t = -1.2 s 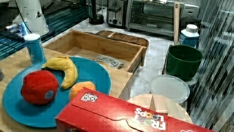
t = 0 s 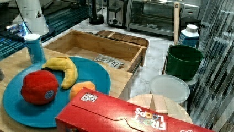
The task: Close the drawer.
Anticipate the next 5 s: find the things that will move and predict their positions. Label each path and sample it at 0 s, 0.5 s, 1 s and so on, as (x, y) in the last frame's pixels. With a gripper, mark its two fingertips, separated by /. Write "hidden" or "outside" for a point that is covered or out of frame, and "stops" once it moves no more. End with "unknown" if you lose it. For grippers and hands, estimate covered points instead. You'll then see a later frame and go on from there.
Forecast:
wooden drawer: (96, 53) (96, 53) (96, 53) (96, 53) (96, 53) (95, 54) (92, 57) (87, 61) (78, 70) (70, 76) hidden
black robot gripper: outside outside (118, 20)/(120, 19) (117, 25)/(119, 25) (115, 34)/(117, 33) (112, 39)/(113, 39) (110, 43)/(112, 42) (108, 47)/(110, 47) (100, 56)/(102, 55) (93, 62)/(95, 62) (93, 63)/(95, 62)

